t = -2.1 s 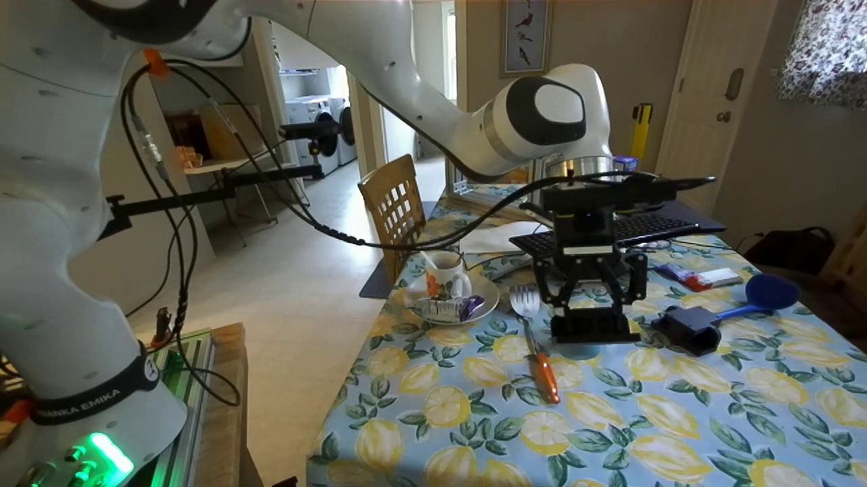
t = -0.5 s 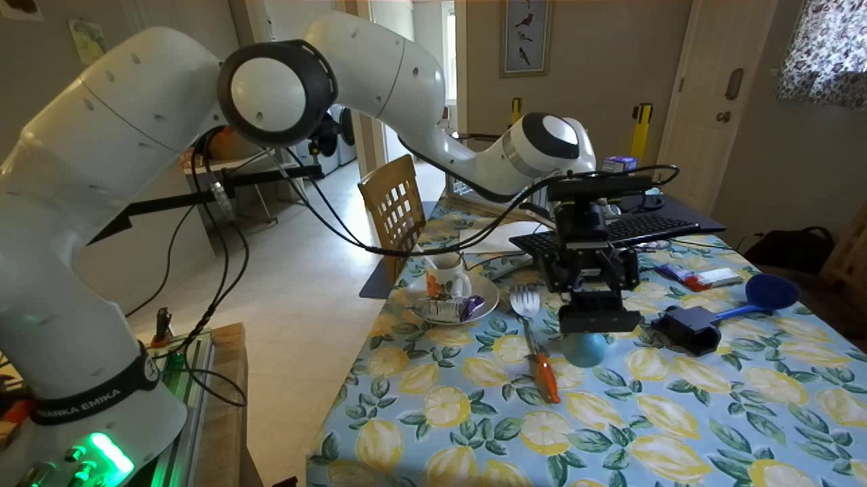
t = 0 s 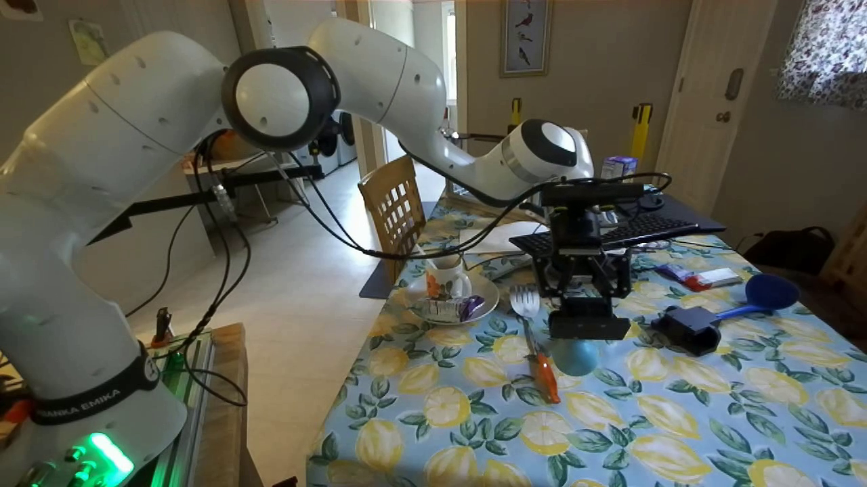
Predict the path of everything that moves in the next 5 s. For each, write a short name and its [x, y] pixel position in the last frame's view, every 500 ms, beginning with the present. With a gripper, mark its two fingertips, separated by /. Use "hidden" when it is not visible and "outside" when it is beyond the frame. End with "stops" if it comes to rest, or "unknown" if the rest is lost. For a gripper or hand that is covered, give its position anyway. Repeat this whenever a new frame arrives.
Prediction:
teal ball: [577, 353] [580, 354] [582, 353] [584, 350] [576, 336] [567, 320] [559, 308] hidden hidden hidden hidden
yellow-green tennis ball: hidden hidden hidden hidden hidden hidden [543, 293] [531, 279] [520, 268] stops
black rectangular block: [588, 322] [583, 321] [584, 320] [585, 319] [582, 310] [575, 299] [571, 290] [567, 285] stops
gripper: [611, 323]/[571, 323] [604, 321]/[564, 322] [602, 324]/[562, 324] [604, 321]/[567, 322] [601, 311]/[566, 312] [594, 304]/[560, 304] [588, 290]/[557, 292] [581, 284]/[554, 288] [580, 282]/[556, 288] [581, 283]/[557, 289] [585, 284]/[564, 290]

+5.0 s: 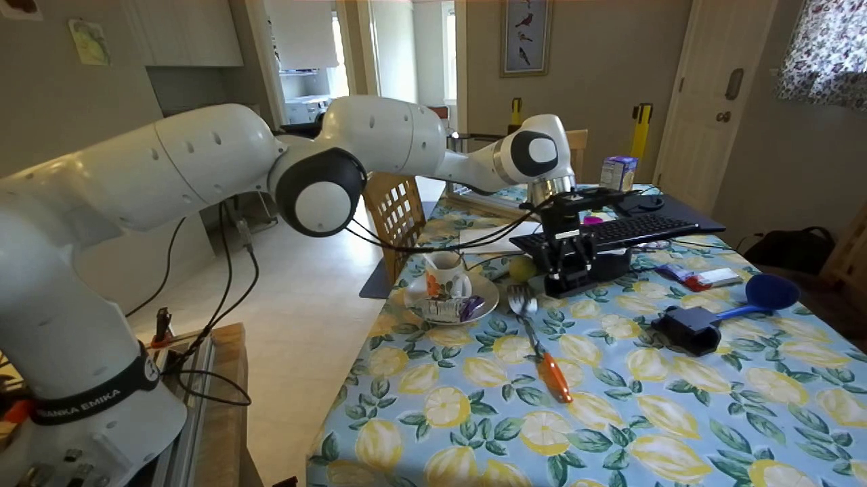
black rectangular block: [570, 281] [570, 276] [574, 274] [578, 272] [583, 271] [573, 270] [565, 276] [562, 278] [551, 279] [541, 281] [533, 280]
gripper: [585, 284]/[564, 290] [583, 274]/[564, 282] [592, 268]/[574, 277] [607, 268]/[585, 278] [606, 268]/[583, 278] [594, 262]/[572, 272] [582, 272]/[562, 282] [573, 269]/[557, 282] [561, 272]/[549, 286] [552, 274]/[543, 288] [540, 273]/[524, 285]

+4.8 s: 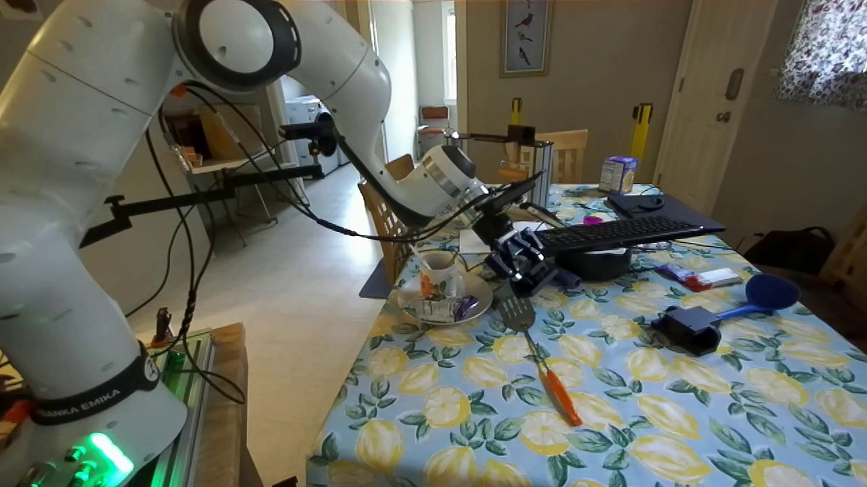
black rectangular block: [534, 280] [533, 280] [536, 279] [540, 279] [536, 272] [529, 259] [523, 249] [519, 245] [517, 247] [515, 254] [514, 260]
gripper: [546, 273]/[532, 285] [537, 273]/[519, 285] [557, 272]/[537, 285] [558, 271]/[538, 284] [552, 267]/[533, 279] [543, 254]/[525, 266] [536, 243]/[520, 255] [533, 237]/[519, 249] [528, 233]/[515, 245] [528, 232]/[517, 244] [527, 257]/[516, 268]

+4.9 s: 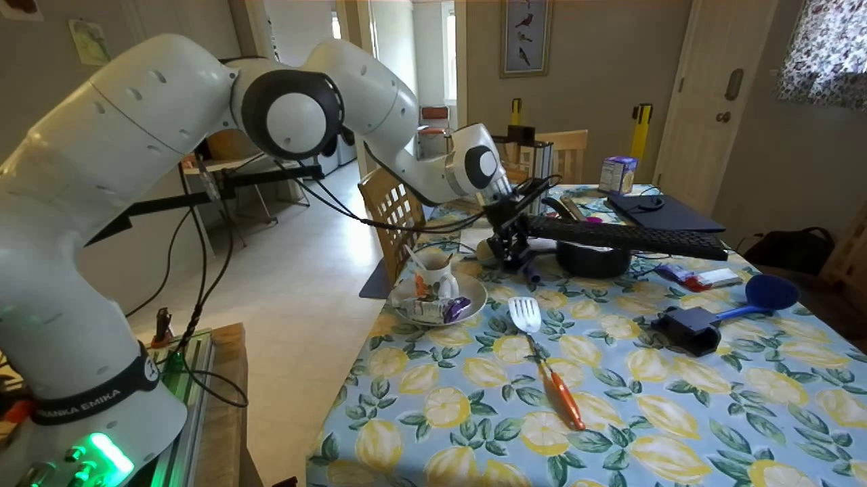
yellow-green tennis ball: [489, 252] [490, 253] [492, 253] [490, 253] [484, 254] [482, 254] [488, 256] [512, 260] [532, 265] [539, 269] hidden
black rectangular block: [513, 260] [519, 265] [520, 264] [517, 265] [513, 267] [512, 268] [519, 271] [542, 283] [559, 294] [569, 301] [605, 313]
gripper: [528, 252]/[516, 264] [530, 264]/[516, 274] [531, 261]/[517, 272] [528, 261]/[514, 272] [524, 264]/[510, 275] [525, 262]/[511, 274] [524, 266]/[509, 277] [554, 277]/[534, 285] [577, 297]/[553, 303] [578, 304]/[552, 307] [620, 322]/[587, 318]

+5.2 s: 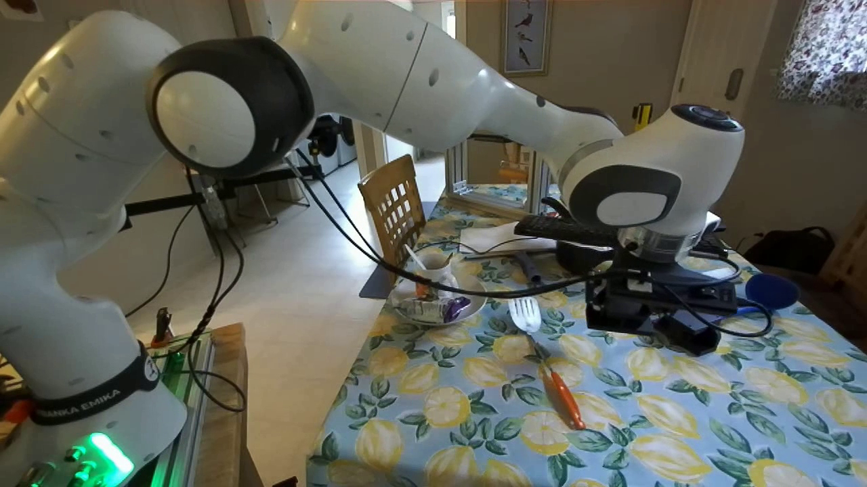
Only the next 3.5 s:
black rectangular block: [619, 318] [627, 332] [634, 346] [646, 377] [650, 395] stops
gripper: [636, 326]/[601, 320] [652, 349]/[616, 343] [653, 354]/[617, 347] [665, 385]/[627, 382] [670, 401]/[634, 403] [666, 405]/[631, 409] [688, 399]/[634, 403] [650, 374]/[594, 367]

